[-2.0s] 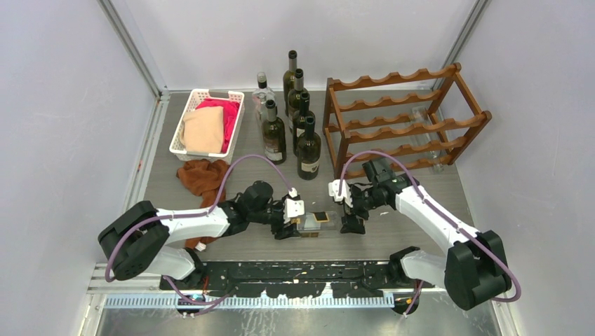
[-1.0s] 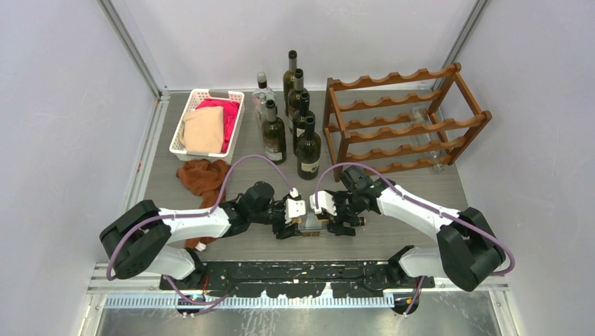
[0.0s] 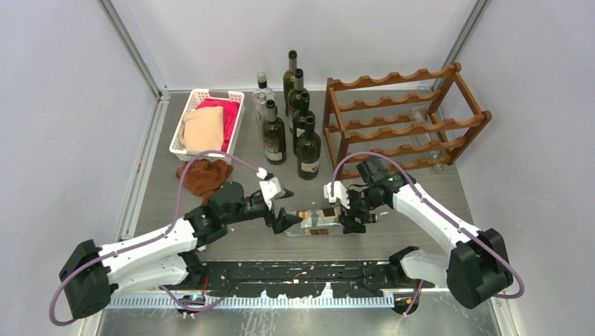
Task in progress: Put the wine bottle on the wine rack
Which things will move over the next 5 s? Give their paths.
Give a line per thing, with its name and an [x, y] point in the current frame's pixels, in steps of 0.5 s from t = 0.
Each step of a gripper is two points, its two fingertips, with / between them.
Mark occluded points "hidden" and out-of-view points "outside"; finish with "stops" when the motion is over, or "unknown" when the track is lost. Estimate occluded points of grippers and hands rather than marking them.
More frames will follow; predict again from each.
clear square bottle with black and gold label: [324, 222] [331, 221] [334, 220] [343, 218] [363, 214] [394, 207] [415, 202] [426, 191] [432, 180] stops
robot's left gripper: [294, 194]/[302, 217] [295, 144]/[307, 150] [319, 145]/[340, 143] [312, 146]/[337, 147] [237, 166]/[262, 187] [232, 168]/[260, 181] [225, 180]/[250, 189] [223, 180]/[249, 189] stops
robot's right gripper: [343, 231]/[342, 211] [350, 229]/[349, 209] [353, 229]/[353, 209] [357, 228]/[358, 208] [374, 229]/[379, 209] [404, 219]/[416, 204] [426, 217]/[442, 206] [435, 203]/[455, 196] [436, 194]/[456, 190] [434, 192]/[453, 189] [428, 191]/[447, 189]

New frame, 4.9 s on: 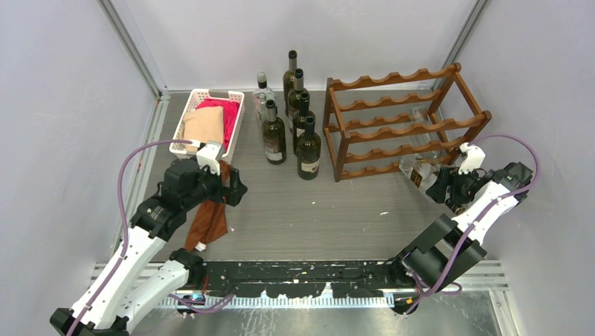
clear square bottle with black and gold label: [428, 179] [428, 177] [420, 171] [412, 160] [409, 153] stops
robot's left gripper: [220, 178]/[246, 187] [221, 178]/[246, 186] [221, 178]/[246, 186] [222, 178]/[246, 185] [250, 164]/[265, 154] [267, 147]/[280, 128] [262, 143]/[272, 123] [248, 144]/[268, 135] [238, 170]/[261, 180] [245, 126]/[260, 118] [240, 148]/[260, 152]
robot's right gripper: [428, 191]/[447, 189] [427, 187]/[447, 186] [418, 181]/[437, 178] [409, 170]/[427, 167] [405, 162]/[426, 161] [410, 167]/[435, 165] [417, 176]/[442, 175] [415, 179]/[440, 176] [415, 178]/[437, 175] stops

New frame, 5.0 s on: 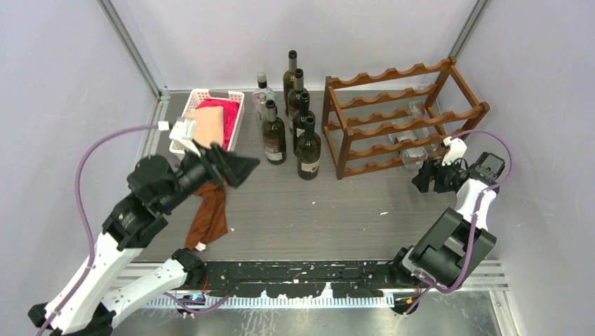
clear square bottle with black and gold label: [409, 149] [409, 148] [408, 145] [408, 144] [410, 142] [409, 141] [406, 139] [401, 135] stops
robot's left gripper: [238, 153]/[260, 157] [217, 188]/[244, 199] [214, 187]/[241, 198] stops
robot's right gripper: [413, 180]/[434, 177] [420, 179]/[433, 177] [420, 176]/[428, 175] [419, 177]/[427, 176] [417, 180]/[425, 179] [414, 180]/[421, 179] [414, 176]/[421, 175] [412, 173]/[419, 173] [411, 173]/[418, 172] [409, 171]/[420, 170] [415, 178]/[437, 174]

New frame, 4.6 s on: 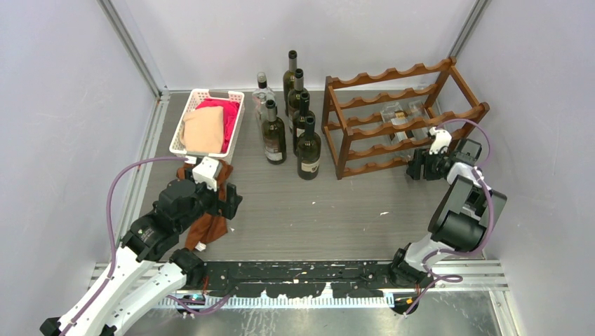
dark green wine bottle: [309, 151] [309, 151] [309, 151] [309, 151] [309, 151] [309, 151] [309, 151] [309, 151] [309, 151] [309, 151] [292, 167]
robot's left gripper: [215, 185]/[241, 196] [214, 185]/[241, 196] [215, 185]/[241, 198] [216, 184]/[242, 196] [215, 183]/[241, 195] [217, 184]/[243, 196] [224, 184]/[248, 197] [256, 167]/[276, 170] [289, 134]/[308, 149] [305, 123]/[318, 136] [313, 123]/[317, 128]
robot's right gripper: [407, 171]/[424, 170] [411, 183]/[434, 177] [374, 186]/[390, 169] [361, 159]/[361, 158] [350, 148]/[351, 148] [342, 151]/[342, 151] [336, 170]/[343, 162] [344, 200]/[353, 176] stops

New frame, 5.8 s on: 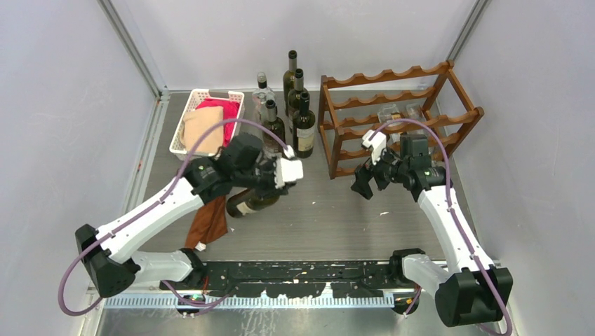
dark green wine bottle: [258, 199] [274, 207] [289, 208] [286, 210] [284, 214] [284, 216] [289, 210] [298, 197] [301, 195] [306, 192] [307, 192]
robot's left gripper: [287, 183]/[288, 191] [310, 215]/[307, 222] [325, 228]/[316, 240] [336, 214]/[325, 243] [279, 235]/[280, 235] [261, 220]/[262, 220] [274, 218]/[275, 218] [278, 219]/[278, 219] [266, 220]/[279, 217] [262, 210]/[270, 201] [273, 208]/[281, 189]
robot's right gripper: [352, 187]/[369, 168] [367, 166]/[390, 156] [368, 163]/[391, 154] [365, 165]/[388, 155] [361, 171]/[381, 158] [344, 198]/[355, 179] [316, 225]/[320, 202] [302, 218]/[316, 198] [305, 215]/[319, 199] [310, 210]/[322, 194] [311, 208]/[323, 193]

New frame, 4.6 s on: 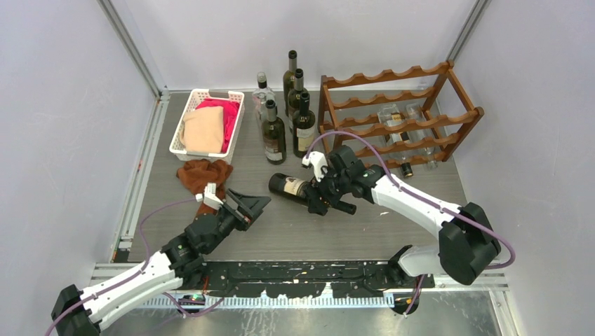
dark green wine bottle: [307, 191] [307, 192] [307, 193] [309, 192] [309, 189] [304, 184] [299, 179] [297, 177] [298, 178] [305, 182] [312, 186]
robot's left gripper: [262, 209]/[269, 197] [275, 207]/[282, 188] [283, 196]/[287, 175] [291, 187]/[291, 170] [295, 179]/[292, 164] [289, 173]/[286, 160] [283, 172]/[281, 158] [281, 171]/[280, 157] [281, 170]/[280, 157] [281, 175]/[277, 161] [264, 180]/[263, 167]
robot's right gripper: [310, 210]/[322, 194] [311, 208]/[322, 193] [309, 211]/[318, 196] [312, 209]/[320, 193] [312, 213]/[319, 192] [316, 212]/[324, 189] [322, 202]/[328, 190] [322, 200]/[327, 192] [323, 200]/[327, 193] [327, 200]/[332, 194] [335, 208]/[338, 201]

